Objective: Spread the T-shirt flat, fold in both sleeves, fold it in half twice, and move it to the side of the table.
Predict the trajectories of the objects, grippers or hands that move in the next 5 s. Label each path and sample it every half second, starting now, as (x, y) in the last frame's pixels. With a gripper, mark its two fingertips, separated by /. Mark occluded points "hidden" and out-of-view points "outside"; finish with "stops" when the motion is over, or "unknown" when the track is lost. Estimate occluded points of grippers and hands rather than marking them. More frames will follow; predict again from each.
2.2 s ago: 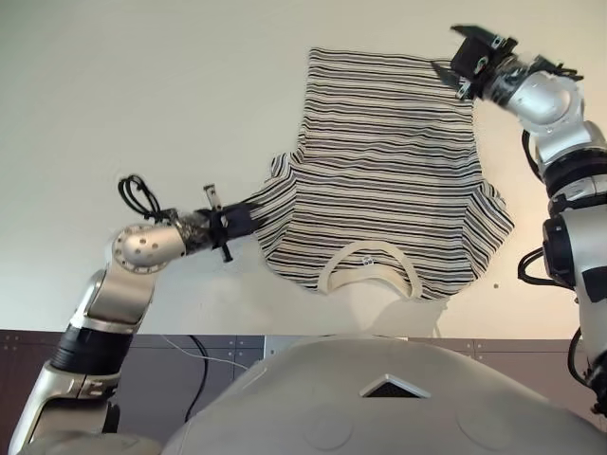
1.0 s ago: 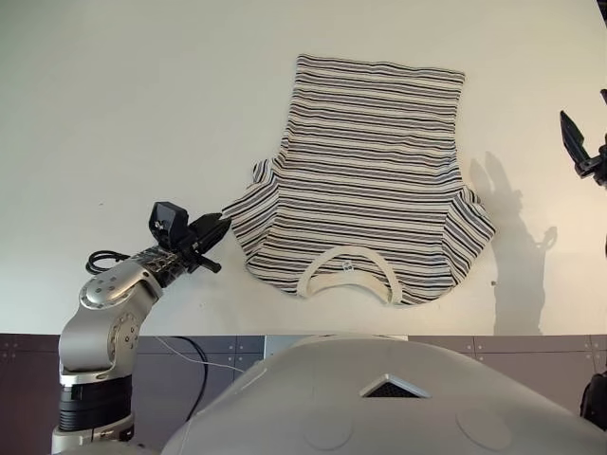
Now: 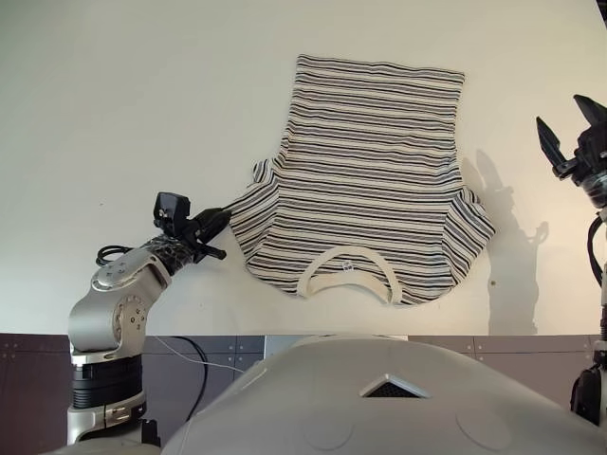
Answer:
striped T-shirt: (365, 185) (368, 184) (371, 184) (372, 185) (371, 187) (368, 194) (365, 200) (363, 202) (361, 201) (361, 200) (367, 194)
left gripper: (224, 209)/(232, 211) (263, 206)/(268, 209) (296, 209)/(298, 213) (291, 209)/(294, 216) (273, 193)/(278, 204) (276, 216)/(281, 227) (280, 239)/(283, 250) (279, 244)/(282, 255) (275, 237)/(278, 249) (273, 234)/(276, 246) (279, 234)/(283, 245)
right gripper: (537, 117)/(574, 95) (529, 119)/(565, 98) (521, 120)/(557, 100) (499, 146)/(529, 124) (471, 194)/(489, 172) (469, 204)/(481, 189) (468, 215)/(474, 206) (464, 235)/(469, 228) (460, 253)/(468, 245) (472, 237)/(477, 231) (483, 221)/(487, 218)

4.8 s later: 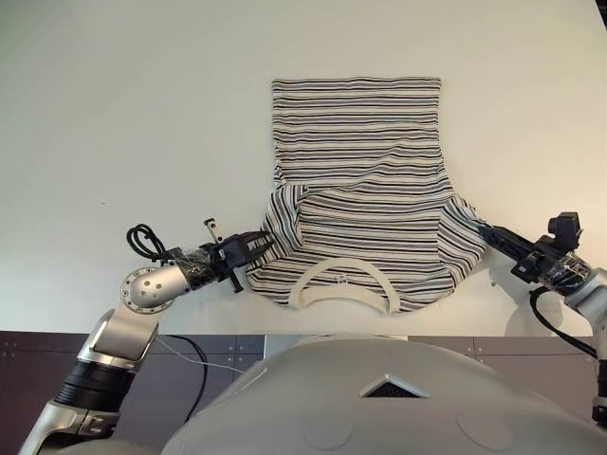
striped T-shirt: (361, 199) (371, 189) (369, 190) (369, 195) (368, 199) (366, 202) (370, 189) (373, 176) (368, 180) stops
left gripper: (270, 231)/(274, 243) (286, 238)/(290, 249) (281, 242)/(285, 253) (284, 253)/(288, 263) (284, 244)/(287, 254) (282, 230)/(286, 242) (296, 209)/(300, 221) (306, 200)/(310, 211) (294, 215)/(299, 225) (289, 224)/(293, 233) (291, 223)/(295, 232)
right gripper: (478, 229)/(482, 225) (482, 210)/(486, 207) (463, 202)/(468, 197) (472, 224)/(476, 219) (453, 200)/(458, 193) (428, 165)/(432, 155) (412, 133)/(416, 124) (424, 139)/(429, 131) (471, 198)/(473, 188) (492, 226)/(493, 216) (487, 212)/(488, 206)

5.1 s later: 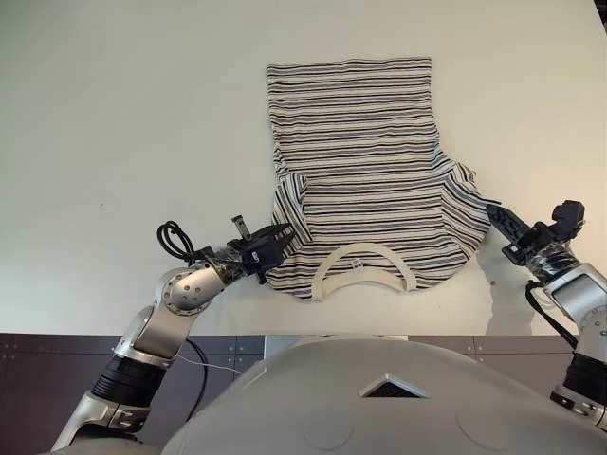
striped T-shirt: (364, 182) (359, 181) (357, 181) (358, 182) (358, 182) (358, 182) (358, 182) (358, 182) (368, 195) (366, 192) (365, 164)
left gripper: (291, 223)/(295, 232) (291, 223)/(295, 232) (293, 219)/(297, 229) (288, 214)/(293, 227) (250, 264)/(253, 283) (274, 260)/(275, 264) (277, 260)/(277, 264) (277, 258)/(277, 261) (271, 263)/(269, 266) (257, 188)/(249, 198) (267, 118)/(266, 127)
right gripper: (487, 209)/(487, 204) (444, 209)/(448, 206) (424, 224)/(429, 219) (458, 195)/(466, 185) (486, 266)/(495, 246) (476, 265)/(484, 246) (466, 268)/(468, 242) (455, 268)/(446, 250) (483, 270)/(473, 258) (496, 210)/(482, 199) (455, 129)/(454, 117)

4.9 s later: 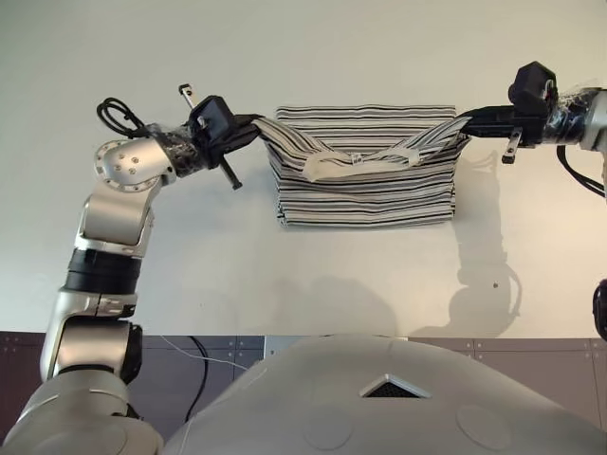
striped T-shirt: (365, 165) (365, 158) (360, 150) (356, 146) (356, 145) (326, 165) (324, 167) (324, 167) (323, 170) (317, 185) (315, 191)
left gripper: (265, 117)/(263, 126) (276, 124)/(278, 132) (278, 76)/(297, 101) (305, 90)/(323, 127) (324, 148)/(331, 184) (269, 150)/(267, 185) (306, 250)/(301, 286) (311, 234)/(309, 263) (311, 243)/(307, 257) (302, 264)/(297, 274) (299, 273)/(293, 281)
right gripper: (460, 129)/(458, 117) (436, 131)/(440, 117) (446, 85)/(458, 73) (438, 90)/(448, 75) (421, 162)/(418, 143) (359, 166)/(358, 139) (446, 179)/(453, 157) (438, 174)/(445, 151) (430, 183)/(437, 161) (420, 237)/(419, 215) (400, 256)/(393, 236)

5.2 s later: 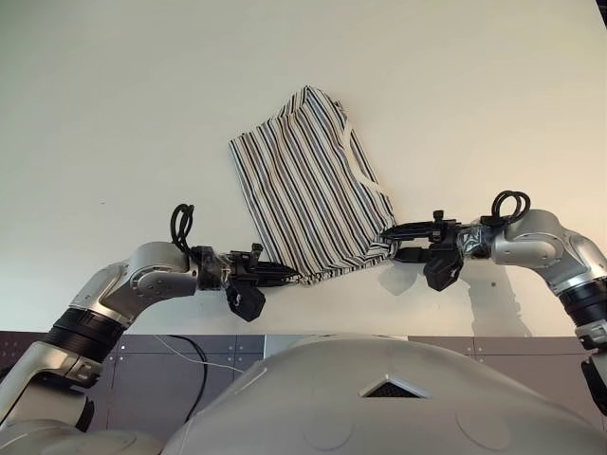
striped T-shirt: (315, 191) (315, 191) (333, 199) (351, 201) (358, 197) (353, 196) (352, 193) (419, 162) (534, 115) (553, 117) (553, 117)
left gripper: (299, 273)/(293, 281) (299, 273)/(293, 281) (305, 270)/(301, 279) (302, 231)/(301, 240) (293, 178)/(296, 188) (291, 164)/(297, 174) (277, 122)/(290, 138) (271, 102)/(284, 122) (249, 71)/(267, 91) (245, 69)/(268, 81) (247, 85)/(269, 88)
right gripper: (390, 255)/(380, 235) (389, 248)/(377, 232) (413, 264)/(405, 251) (421, 221)/(421, 205) (406, 153)/(415, 137) (381, 142)/(386, 130) (374, 138)/(378, 124) (424, 179)/(425, 165) (531, 146)/(543, 127) (502, 114)/(524, 99) (435, 66)/(451, 64)

